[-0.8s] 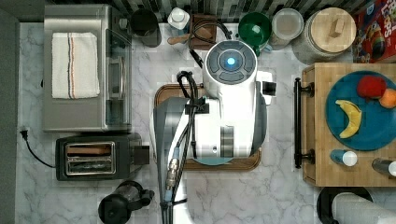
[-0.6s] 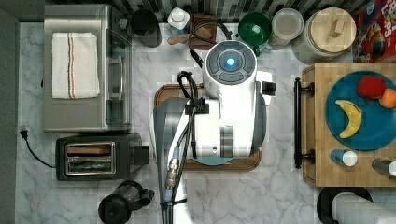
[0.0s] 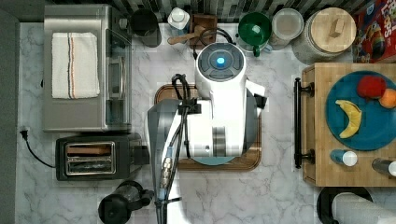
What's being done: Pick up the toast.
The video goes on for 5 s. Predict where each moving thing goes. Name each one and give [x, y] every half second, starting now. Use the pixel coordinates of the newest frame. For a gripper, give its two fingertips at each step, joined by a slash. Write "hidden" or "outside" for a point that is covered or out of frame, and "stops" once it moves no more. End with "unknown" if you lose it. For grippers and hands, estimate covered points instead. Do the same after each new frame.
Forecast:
gripper: [221, 115]/[218, 110] [195, 127]/[194, 122] [152, 124]/[151, 118] [112, 143]/[113, 130] [70, 148]/[71, 118] [66, 151]/[70, 118] [76, 154]/[80, 124] [82, 165]/[87, 140] [83, 154]/[86, 144] [85, 151]/[87, 143] [87, 148]/[89, 142]

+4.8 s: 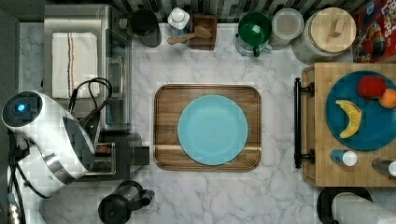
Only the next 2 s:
gripper: [87, 150]/[89, 143] [85, 149]/[86, 142] [84, 136]/[86, 130] [131, 117]/[132, 110] [206, 111]/[207, 104]

